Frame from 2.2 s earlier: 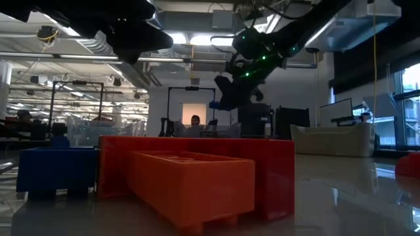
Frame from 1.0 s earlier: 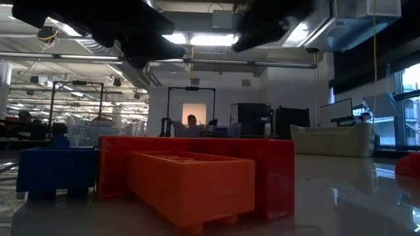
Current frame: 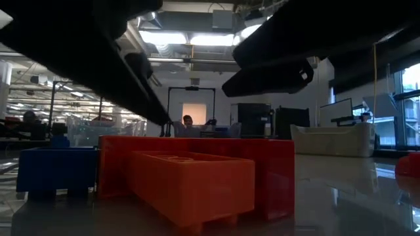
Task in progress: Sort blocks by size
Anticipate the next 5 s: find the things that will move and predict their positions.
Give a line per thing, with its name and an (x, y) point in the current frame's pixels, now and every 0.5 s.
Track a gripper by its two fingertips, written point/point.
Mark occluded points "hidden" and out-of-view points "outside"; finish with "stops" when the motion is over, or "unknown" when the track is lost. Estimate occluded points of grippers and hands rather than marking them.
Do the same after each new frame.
long orange block: hidden hidden hidden hidden hidden hidden hidden hidden (83, 111) (165, 106) (193, 91)
robot's left gripper: (163, 123)/(143, 111) (24, 117)/outside outside outside outside outside outside outside (66, 131)/(59, 128) (170, 111)/(174, 111) (194, 94)/(200, 94)
robot's right gripper: (234, 61)/(224, 92) (232, 54)/(225, 90) (232, 53)/(225, 90) (233, 56)/(226, 91) (233, 56)/(226, 91) (236, 64)/(228, 96) (234, 66)/(228, 96) (234, 66)/(228, 96) (232, 66)/(227, 95) (231, 67)/(227, 95) (230, 90)/(232, 101)

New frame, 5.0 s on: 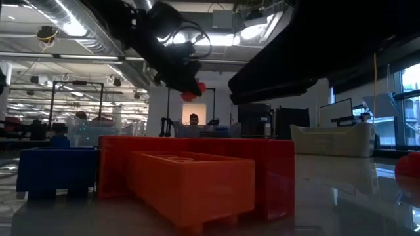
long orange block: (193, 91) (190, 109) (190, 121) (189, 134) stops
robot's left gripper: (194, 94)/(200, 94) (190, 111)/(197, 111) (189, 104)/(198, 103) (154, 77)/(157, 69) (57, 65)/(38, 42) outside outside outside outside outside (113, 78)/(110, 74)
robot's right gripper: (230, 90)/(232, 101) (232, 99)/(236, 104) (234, 104)/(237, 107) (235, 105)/(238, 108) (235, 104)/(238, 110) stops

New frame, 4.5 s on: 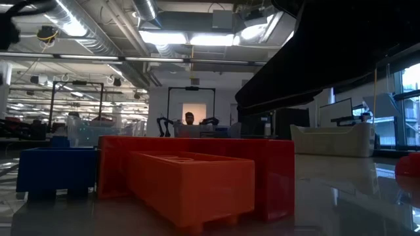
long red block: hidden hidden (177, 78) (194, 101) (195, 114) (189, 132) stops
robot's left gripper: outside (113, 78)/(110, 74) (183, 84)/(185, 83) (195, 107)/(198, 107) (195, 116)/(199, 116) (187, 108)/(193, 107) (138, 82)/(138, 75) (60, 74)/(39, 62) outside outside outside

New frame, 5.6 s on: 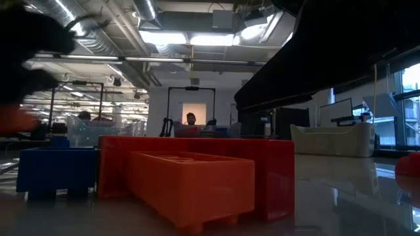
long orange block: (10, 119) (93, 103) (175, 86) (192, 97) (193, 113) (192, 124) (191, 131) stops
robot's left gripper: (16, 128)/outside (154, 84)/(153, 79) (191, 83)/(195, 81) (193, 105)/(198, 106) (193, 113)/(198, 114) (190, 108)/(198, 108) (149, 91)/(147, 86) (46, 69)/(29, 48) outside outside outside

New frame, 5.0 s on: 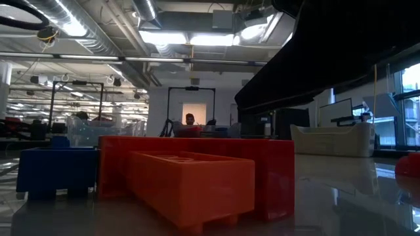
long orange block: hidden hidden hidden hidden hidden (14, 142) (115, 91) (195, 89) (197, 110) (193, 123) (191, 126)
robot's left gripper: outside outside outside outside outside outside (124, 96)/(126, 95) (199, 89)/(203, 89) (198, 111)/(203, 112) (196, 111)/(205, 111) (194, 67)/(200, 62)
robot's right gripper: (237, 104)/(240, 113) (237, 104)/(240, 113) (237, 104)/(240, 113) (237, 105)/(240, 113) (237, 103)/(239, 113) (236, 103)/(239, 113) (236, 103)/(239, 113) (236, 104)/(239, 112) (232, 107)/(237, 112) (232, 108)/(237, 111) (239, 114)/(239, 117)

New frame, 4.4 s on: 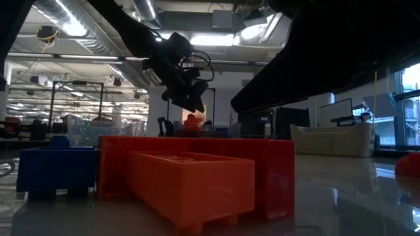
long red block: (241, 177) (241, 177) (242, 177) (247, 176) (251, 176) (338, 172) (352, 170) (352, 170) (349, 164) (275, 107) (235, 88)
robot's left gripper: (196, 111)/(203, 111) (197, 83)/(203, 81) (151, 58)/(148, 46) (116, 84)/(106, 68) (116, 107)/(108, 97) (116, 108)/(108, 99) (116, 108)/(108, 99) (116, 109)/(108, 100) stops
robot's right gripper: (232, 108)/(237, 111) (237, 114)/(239, 115) (224, 68)/(222, 93) outside/(180, 51) (205, 145)/(213, 145) (270, 171)/(260, 153) (383, 123)/(322, 123) (388, 199)/(319, 167) (339, 181)/(322, 172) (254, 101)/(251, 100) (225, 90)/(227, 89)

